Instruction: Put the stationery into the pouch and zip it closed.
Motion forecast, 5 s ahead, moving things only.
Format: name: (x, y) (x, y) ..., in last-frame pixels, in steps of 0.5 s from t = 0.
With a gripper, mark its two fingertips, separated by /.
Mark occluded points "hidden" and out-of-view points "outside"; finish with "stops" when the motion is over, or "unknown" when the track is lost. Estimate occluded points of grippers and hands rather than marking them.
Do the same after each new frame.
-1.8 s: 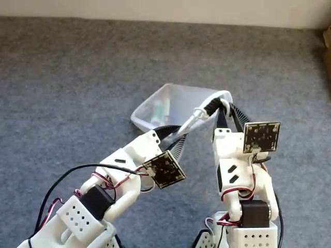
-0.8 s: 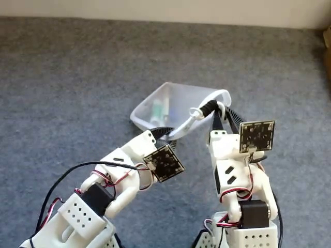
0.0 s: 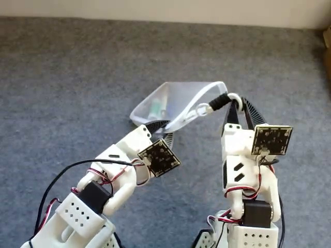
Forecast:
clear zip pouch with white trim: (175, 106) (173, 107) (161, 112) (150, 111) (148, 110) (148, 113) (180, 132) (191, 138) stops
green and white glue stick: (155, 110) (153, 111) (138, 118) hidden hidden hidden (171, 138) stops
left gripper: (170, 121)/(173, 125) (169, 122)/(171, 126) (149, 128)/(153, 133) (134, 130)/(138, 134) (126, 128)/(131, 132) (122, 130)/(126, 134) (113, 131)/(116, 133) (111, 133)/(113, 134) (111, 135)/(114, 137) stops
right gripper: (235, 97)/(242, 97) (235, 97)/(241, 97) (238, 97)/(244, 96) (253, 96)/(257, 95) (264, 89)/(269, 89) (271, 81)/(275, 80) (306, 95)/(310, 95) (311, 106)/(315, 107) (284, 126)/(288, 127) (251, 149)/(257, 150) (214, 156)/(220, 155)

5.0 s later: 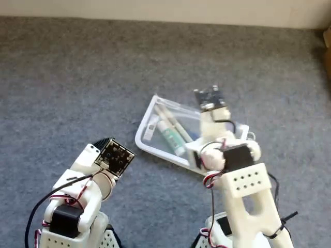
left gripper: (112, 137)/(114, 139) (107, 141)/(110, 143) (103, 145)/(106, 147) (98, 149)/(101, 150) (92, 156)/(96, 157) (92, 158)/(95, 159) (92, 163)/(95, 164) (92, 168)/(95, 169) stops
right gripper: (214, 156)/(220, 155) (216, 161)/(222, 160) (218, 166)/(224, 166) (220, 171)/(227, 171) (219, 176)/(225, 176) (220, 179)/(225, 179) stops

